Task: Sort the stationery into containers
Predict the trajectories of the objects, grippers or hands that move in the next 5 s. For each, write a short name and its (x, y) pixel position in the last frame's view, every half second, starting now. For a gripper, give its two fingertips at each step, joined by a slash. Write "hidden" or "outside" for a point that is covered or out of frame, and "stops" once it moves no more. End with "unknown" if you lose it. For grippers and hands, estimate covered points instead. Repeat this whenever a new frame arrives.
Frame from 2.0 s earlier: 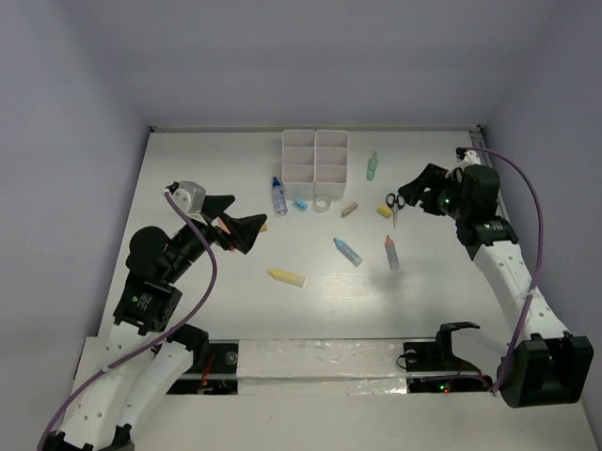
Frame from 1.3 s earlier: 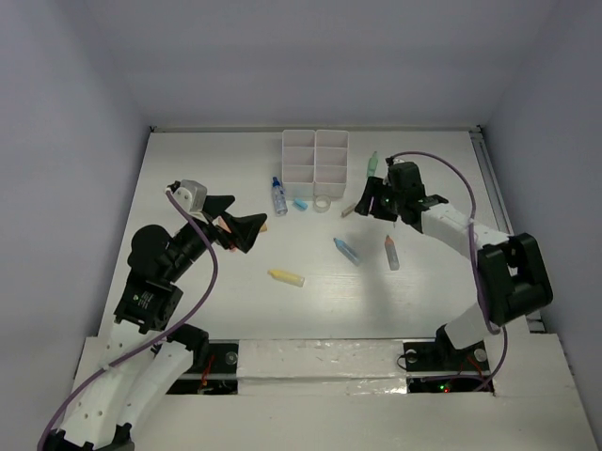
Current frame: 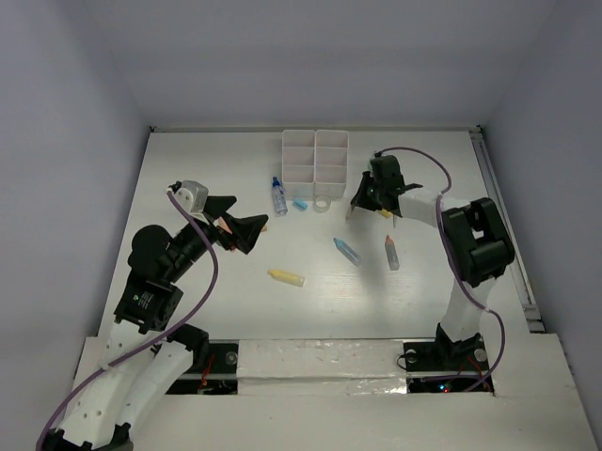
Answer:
grey stick eraser: (351, 210) (351, 163) hidden hidden hidden hidden hidden hidden hidden hidden hidden
robot's left gripper: (238, 197)/(268, 215) (239, 197)/(270, 213) (238, 196)/(270, 209) (238, 197)/(270, 208) (237, 196)/(268, 208) (235, 196)/(267, 207) (199, 194)/(236, 194) (196, 194)/(232, 194) (197, 195)/(233, 194) (199, 195)/(235, 195) (204, 195)/(240, 197)
robot's right gripper: (353, 202)/(355, 202) (353, 151)/(355, 152) (339, 114)/(342, 114) (332, 117)/(335, 116) (332, 120)/(337, 120) (326, 127)/(340, 125) (254, 216)/(273, 203) (255, 234)/(275, 224) (259, 227)/(264, 225) (266, 206)/(274, 202) (320, 130)/(329, 130)

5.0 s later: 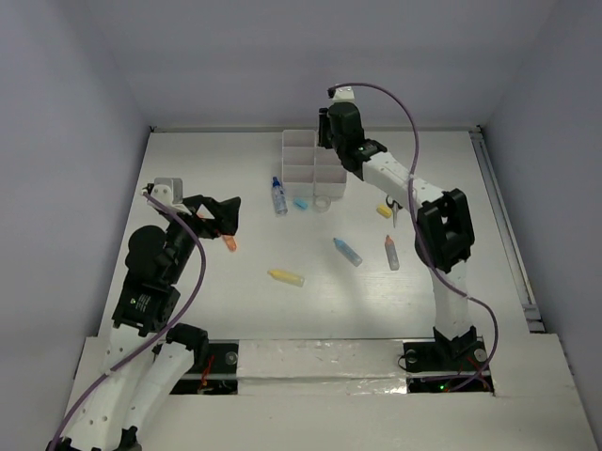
robot's right gripper: (320, 130)/(329, 130) (328, 132)/(336, 132) (327, 140)/(345, 138) (335, 194)/(350, 195) (328, 201)/(343, 205) (325, 200)/(336, 204) (327, 201)/(330, 202) (337, 195)/(338, 195) (310, 125)/(311, 125) (306, 123)/(307, 123) (302, 125)/(311, 123)

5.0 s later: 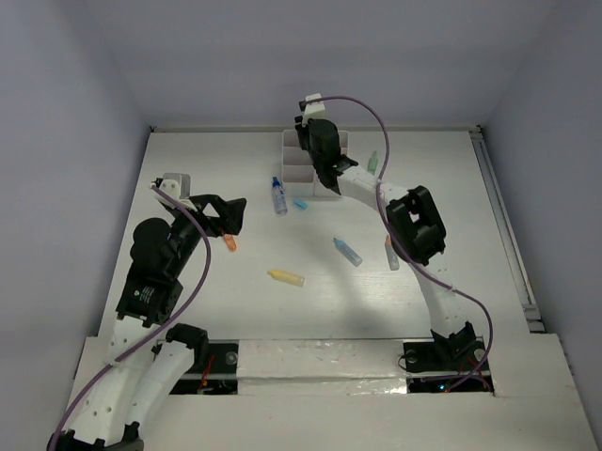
black-handled scissors: hidden hidden (395, 207) (395, 206) (396, 206) (394, 194) (391, 181) (315, 148) hidden hidden (292, 161)
yellow highlighter cap: hidden hidden (384, 210) (384, 210) (384, 210) (375, 207) (367, 203) hidden hidden hidden hidden
robot's right gripper: (303, 125)/(310, 123) (330, 140)/(337, 139) (407, 192)/(417, 196) (401, 196)/(409, 198) (406, 197)/(409, 198) (409, 195)/(409, 195) (406, 173)/(406, 173) (329, 132)/(329, 132) (307, 125)/(307, 125) (305, 123)/(305, 123) (300, 133)/(313, 126)

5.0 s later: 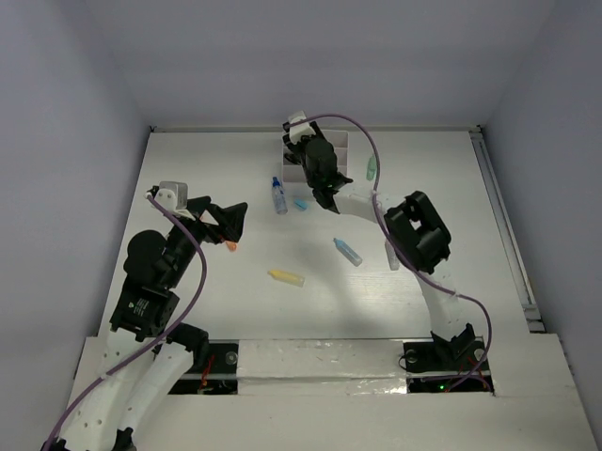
yellow highlighter: (286, 277) (286, 277) (286, 277) (286, 277) (286, 277) (286, 277) (286, 277) (286, 277) (286, 277) (289, 272) (298, 249)
robot's left gripper: (211, 196)/(246, 202) (207, 196)/(243, 200) (173, 200)/(211, 190) (182, 199)/(220, 188) (178, 201)/(215, 192) (175, 201)/(212, 194) (183, 201)/(220, 196) (192, 199)/(229, 196) (194, 200)/(230, 196) (202, 201)/(236, 197) (231, 212)/(259, 209)
robot's right gripper: (300, 133)/(313, 126) (310, 150)/(310, 150) (297, 223)/(298, 223) (283, 241)/(292, 232) (261, 248)/(275, 236) (240, 236)/(254, 224) (278, 260)/(292, 243) (298, 266)/(311, 249) (281, 284)/(292, 266) (280, 273)/(284, 267) (290, 246)/(296, 242)

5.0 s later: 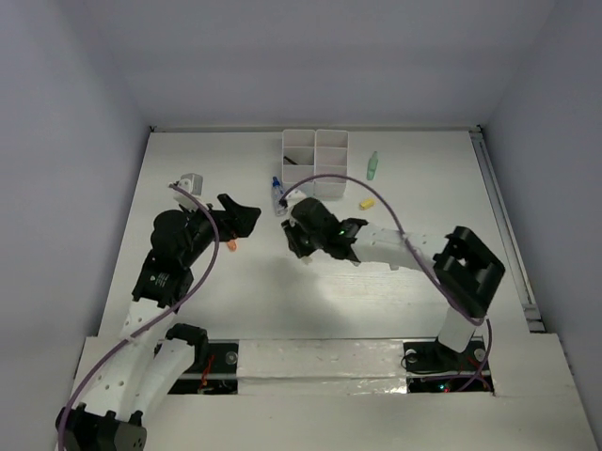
yellow highlighter: (298, 249) (295, 235) (291, 220) (289, 216) (288, 218) (287, 219) (290, 220) (292, 221) (293, 222) stops
robot's left gripper: (231, 212)/(259, 209) (271, 240)/(287, 239) (285, 234)/(297, 234) (292, 227)/(298, 227) (294, 227)/(297, 227) (288, 226)/(291, 227) (292, 228)/(295, 229) (293, 229)/(296, 230) (295, 230)/(298, 231) (295, 230)/(298, 232) (299, 234)/(302, 235)
robot's right gripper: (291, 246)/(296, 242) (286, 209)/(293, 207) (286, 208)/(292, 207) (285, 214)/(291, 212) (284, 216)/(292, 214) (335, 191)/(349, 191) (362, 210)/(381, 216) (359, 204)/(374, 209) (360, 199)/(372, 202) (364, 199)/(371, 200) (367, 199)/(374, 200)

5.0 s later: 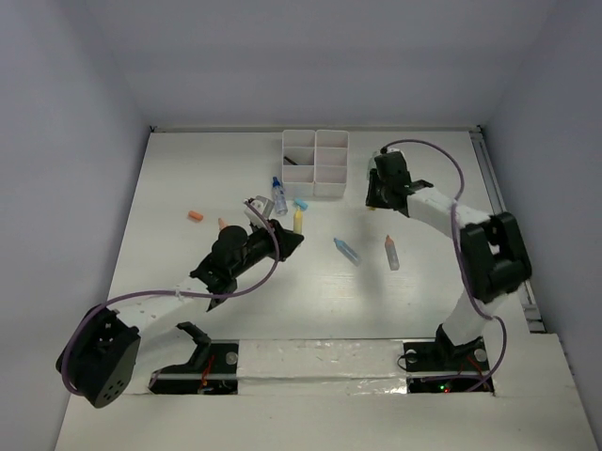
yellow highlighter cap: (373, 205) (342, 202) (310, 199) (291, 198) (289, 202) (290, 205) (294, 209) (299, 213) (301, 211) (303, 208) (304, 206)
robot's left gripper: (299, 234)/(302, 235) (298, 234)/(301, 235) (294, 229)/(297, 230) (294, 230)/(297, 231) (291, 230)/(294, 231) (291, 235)/(294, 236) (292, 244)/(295, 245) (299, 240)/(302, 241) (299, 240)/(302, 242) (298, 230)/(301, 231) (294, 215)/(308, 220)
robot's right gripper: (367, 199)/(374, 200) (293, 184)/(298, 183) (286, 187)/(292, 187) (285, 189)/(291, 189) (282, 197)/(288, 196) (282, 205)/(287, 204) (286, 218)/(291, 216) (294, 216)/(299, 214) (297, 216)/(302, 215) (297, 207)/(301, 206) (306, 197)/(312, 197)

